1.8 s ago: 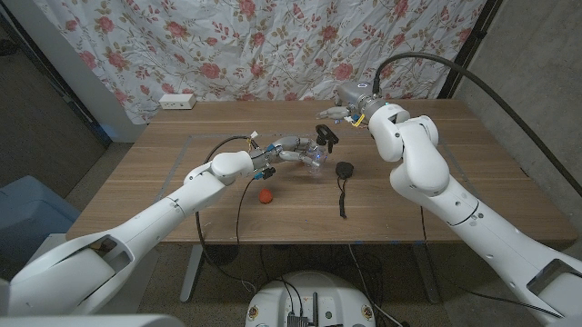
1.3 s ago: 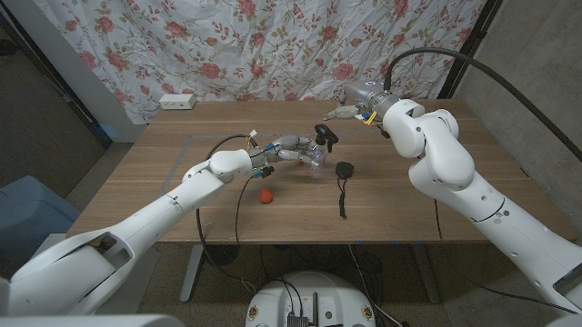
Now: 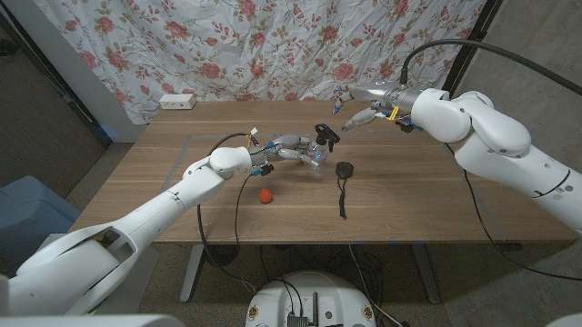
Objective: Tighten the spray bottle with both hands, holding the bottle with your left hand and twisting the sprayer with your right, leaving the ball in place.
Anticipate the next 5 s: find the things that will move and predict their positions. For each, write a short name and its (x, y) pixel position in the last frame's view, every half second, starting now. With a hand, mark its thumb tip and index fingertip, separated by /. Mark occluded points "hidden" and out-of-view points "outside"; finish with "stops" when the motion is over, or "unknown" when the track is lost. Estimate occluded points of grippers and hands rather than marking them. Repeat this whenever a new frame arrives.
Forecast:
right robot hand: (343, 130)/(334, 112) (344, 131)/(331, 112) (341, 134)/(326, 115) (337, 135)/(322, 118) (335, 137)/(319, 120) (335, 139)/(319, 124) (335, 140)/(320, 126) (333, 141)/(321, 128) (331, 142)/(323, 130) (328, 141)/(325, 130) (323, 139)/(327, 130)

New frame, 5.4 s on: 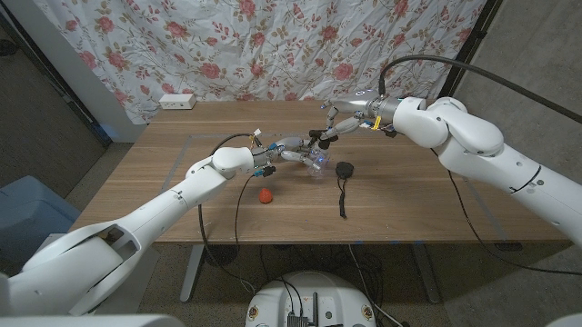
right robot hand: (320, 138)/(328, 130) (318, 136)/(329, 128) (316, 133)/(329, 126) (314, 133)/(329, 125) (313, 133)/(329, 125) (311, 133)/(328, 125) (313, 133)/(330, 125) (316, 132)/(332, 125) (315, 130)/(332, 124) (314, 127)/(333, 121) (311, 120)/(334, 114)

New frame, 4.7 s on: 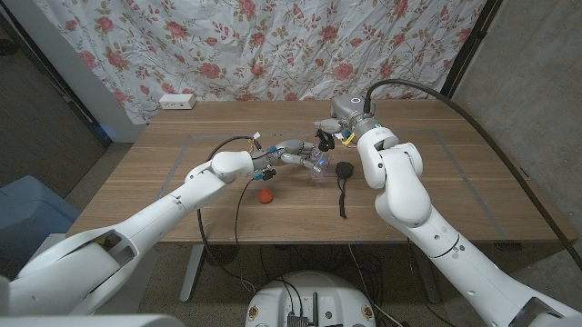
right robot hand: (313, 124)/(333, 119) (312, 119)/(335, 112) (319, 118)/(338, 107) (328, 122)/(334, 110) (333, 127)/(331, 111) (338, 131)/(329, 111) (338, 133)/(327, 113) (336, 134)/(324, 118) (335, 135)/(322, 122) (334, 136)/(319, 123) (332, 138)/(317, 124)

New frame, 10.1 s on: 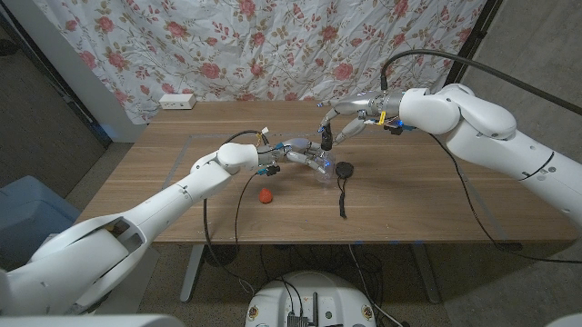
right robot hand: (334, 144)/(319, 132) (331, 144)/(321, 131) (329, 144)/(324, 131) (327, 143)/(328, 130) (325, 142)/(330, 128) (323, 140)/(331, 127) (321, 138)/(332, 127) (320, 136)/(333, 126) stops

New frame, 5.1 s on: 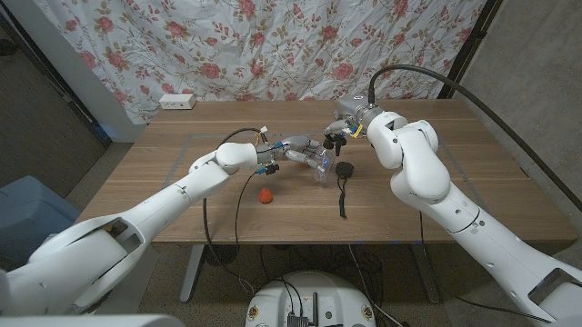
clear spray bottle with black sprayer: (327, 156) (327, 156) (326, 156) (325, 155) (322, 154) (318, 152) (314, 150) (311, 149) (309, 150) (310, 154) (311, 157)
left robot hand: (324, 171)/(328, 157) (323, 170)/(328, 156) (323, 170)/(328, 156) (322, 169)/(327, 155) (320, 168)/(324, 152) (317, 167)/(320, 150) (314, 166)/(316, 149) (312, 166)/(313, 148) (312, 167)/(312, 149) (312, 170)/(311, 151) (312, 173)/(310, 153)
right robot hand: (324, 133)/(336, 122) (321, 133)/(335, 120) (317, 133)/(334, 119) (313, 132)/(332, 117) (310, 127)/(331, 112) (310, 118)/(330, 106) (315, 109)/(330, 100) (324, 102)/(336, 96) (336, 101)/(343, 96) (348, 105)/(349, 95) (359, 108)/(355, 94)

